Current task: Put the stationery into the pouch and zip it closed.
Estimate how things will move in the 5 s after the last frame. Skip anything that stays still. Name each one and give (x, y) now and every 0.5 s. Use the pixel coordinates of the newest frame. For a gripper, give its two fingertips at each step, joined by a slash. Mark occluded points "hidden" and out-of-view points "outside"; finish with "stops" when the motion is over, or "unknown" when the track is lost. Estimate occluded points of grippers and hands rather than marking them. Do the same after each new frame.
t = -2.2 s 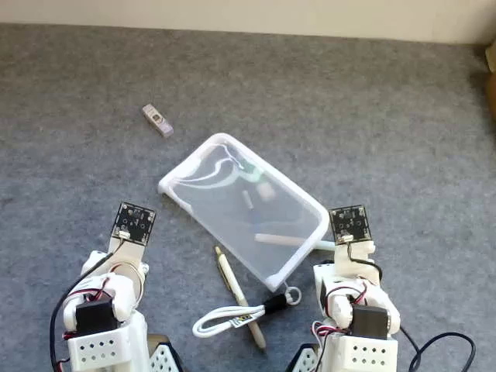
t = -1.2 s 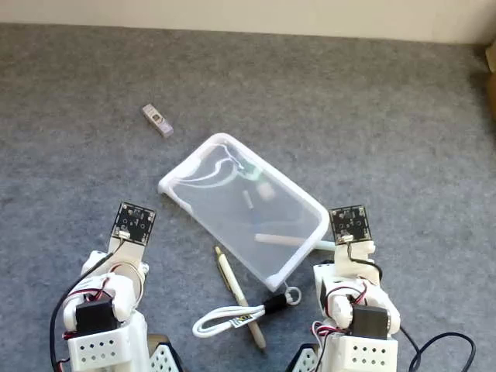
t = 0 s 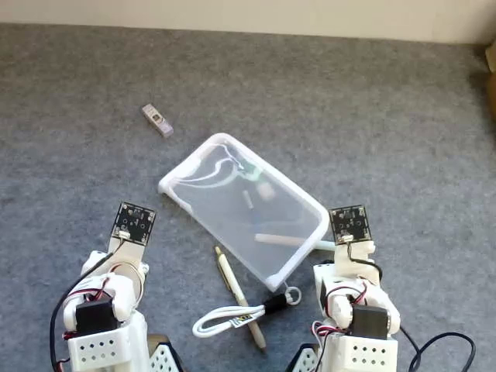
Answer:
translucent white zipper pouch: (244, 208) (244, 208) (244, 208) (236, 207) (222, 206) (209, 204) (203, 203) stops
coiled white cable zipper pull: (239, 316) (239, 316) (239, 316) (240, 317) (242, 320) (243, 322) (243, 322) (243, 322) (244, 324) (249, 330) (256, 325)
right gripper: (331, 284)/(341, 283) (318, 280)/(328, 278) (306, 276)/(316, 274) (293, 274)/(308, 272) (281, 274)/(303, 272) (268, 273)/(298, 271) (261, 280)/(294, 279) (256, 292)/(291, 291) (256, 292)/(282, 293) (258, 290)/(273, 291) (251, 274)/(265, 272)

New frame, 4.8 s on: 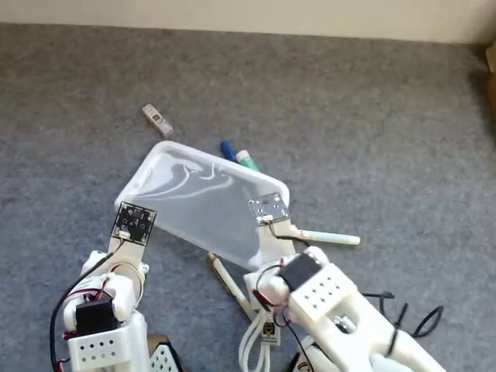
translucent white zipper pouch: (203, 203) (196, 197) (187, 191) (180, 179) (178, 178) (178, 176) (177, 175) (176, 182) (172, 184) (170, 183) (167, 184)
coiled white cable zipper pull: (257, 336) (253, 312) (240, 300) (222, 273) (219, 271) (215, 269) (213, 267) (217, 280) (214, 276) (209, 268) (209, 270)
left gripper: (124, 277)/(133, 280) (124, 277)/(133, 280) (127, 276)/(136, 278) (131, 264)/(141, 267) (98, 238)/(109, 239) (107, 224)/(164, 223) (125, 218)/(190, 224) (136, 215)/(190, 226) (125, 216)/(188, 226) (117, 217)/(188, 222) (121, 218)/(180, 227)
right gripper: (257, 286)/(270, 285) (242, 263)/(254, 257) (220, 258)/(232, 249) (203, 233)/(216, 225) (202, 230)/(215, 221) (198, 226)/(213, 216) (198, 224)/(212, 213) (198, 240)/(211, 230) (194, 236)/(208, 224) (189, 227)/(204, 215) (190, 229)/(204, 216)

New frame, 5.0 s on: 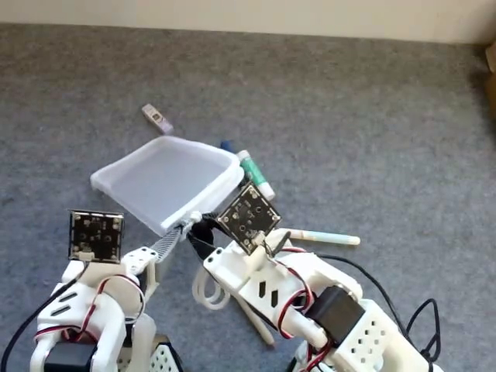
translucent white zipper pouch: (167, 184) (169, 183) (184, 188) (184, 188) (185, 189) (188, 190) (190, 193) (180, 194) (159, 192) (138, 194) (126, 195)
coiled white cable zipper pull: (209, 270) (220, 279) (246, 277) (267, 272) (274, 270) (276, 268) (276, 267) (276, 212) (230, 215) (205, 230) (198, 226)
left gripper: (121, 218)/(180, 227) (127, 218)/(137, 221) (128, 217)/(137, 220) (127, 217)/(136, 220) (126, 217)/(136, 220) (126, 215)/(135, 218) (125, 212)/(134, 215) (118, 201)/(127, 216) (89, 201)/(98, 209) (70, 204)/(78, 210) (60, 206)/(68, 212)
right gripper: (190, 229)/(204, 216) (191, 233)/(203, 222) (219, 230)/(229, 219) (246, 224)/(257, 214) (254, 219)/(266, 210) (257, 216)/(268, 206) (257, 215)/(268, 205) (265, 219)/(310, 198) (275, 216)/(320, 198) (274, 224)/(316, 206) (263, 236)/(301, 216)

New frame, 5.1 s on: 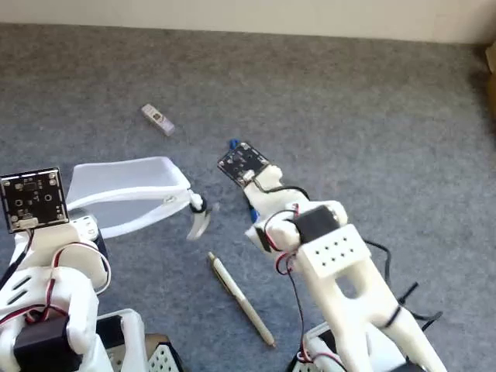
translucent white zipper pouch: (126, 195) (126, 195) (126, 195) (126, 197) (126, 197) (124, 193) (118, 180) stops
coiled white cable zipper pull: (200, 219) (194, 231) (191, 234) (196, 231) (195, 230) (197, 222) (194, 209) (194, 208) (195, 208) (194, 208) hidden
pastel highlighter pen: (308, 236) (308, 236) hidden hidden hidden (284, 221) (256, 193) (206, 154) (150, 119) (134, 131) (132, 162)
left gripper: (60, 206)/(68, 212) (60, 206)/(68, 212) (60, 206)/(68, 212) (60, 207)/(68, 212) (60, 206)/(68, 212) (63, 198)/(74, 201) (61, 187)/(73, 191) stops
right gripper: (260, 239)/(296, 218) (264, 248)/(293, 222) (267, 240)/(279, 229) (271, 238)/(282, 228) (277, 217)/(288, 211) (269, 182)/(282, 179) (248, 152)/(266, 148) (202, 118)/(225, 111) (149, 85)/(176, 77) (127, 101)/(147, 95) (128, 142)/(146, 135)

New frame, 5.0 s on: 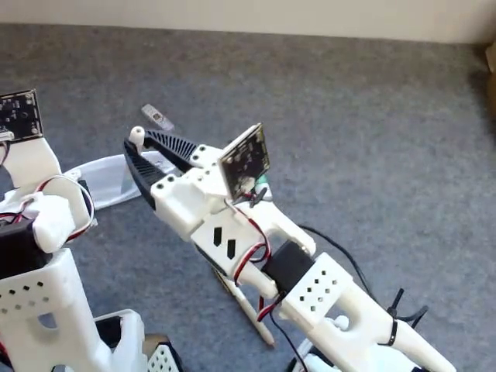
translucent white zipper pouch: (119, 179) (121, 181) (122, 181) (117, 180) (105, 177) (92, 175) (88, 174) (88, 174) (88, 174) (90, 173) (100, 172)
coiled white cable zipper pull: hidden hidden hidden (189, 205) (175, 199) (160, 192) (154, 189) (152, 188) (153, 189) (155, 190) (165, 194)
cream and gold pen: (242, 300) (242, 300) (242, 300) (242, 300) (242, 300) (242, 300) (242, 300) (242, 300) (244, 302) (244, 301) (227, 274)
pastel highlighter pen: (132, 162) (124, 193) (125, 192) (121, 187) (113, 173) (104, 160) (101, 154) (101, 154) (101, 154) (101, 154) hidden
left gripper: (64, 186)/(75, 190) (64, 186)/(75, 190) (64, 186)/(75, 190) (58, 187)/(70, 190) (45, 189)/(57, 191) (32, 192)/(43, 192) (27, 193)/(38, 192) (27, 193)/(38, 192) (27, 193)/(38, 192) (30, 192)/(41, 192) (44, 186)/(55, 188)
right gripper: (128, 142)/(146, 135) (133, 161)/(159, 139) (168, 169)/(195, 151) (208, 182)/(237, 168) (207, 214)/(236, 197) (206, 246)/(236, 226) (208, 271)/(236, 252) (213, 274)/(232, 261) (218, 272)/(228, 265) (217, 271)/(228, 263) (200, 244)/(215, 234)

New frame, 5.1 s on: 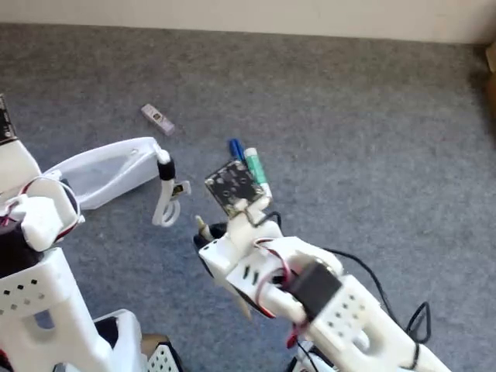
translucent white zipper pouch: (102, 172) (116, 174) (118, 176) (119, 177) (119, 177) (119, 177) (120, 178) (120, 180) (122, 182) (125, 187) (128, 191)
coiled white cable zipper pull: (167, 195) (187, 195) (188, 197) (190, 198) (189, 198) hidden hidden hidden hidden hidden hidden
cream and gold pen: (223, 268) (202, 226) (195, 198) (188, 169) (163, 150) (140, 148) hidden hidden hidden hidden (135, 194)
left gripper: (47, 185)/(58, 188) (62, 183)/(74, 187) (63, 184)/(75, 188) (64, 186)/(76, 190) stops
right gripper: (197, 239)/(212, 228) (184, 202)/(203, 191) (188, 180)/(207, 166) (191, 158)/(210, 141) (163, 137)/(187, 123) (132, 130)/(155, 120) (125, 143)/(145, 130) (128, 160)/(147, 141) (133, 175)/(152, 152) (143, 186)/(162, 163) (151, 195)/(171, 171)

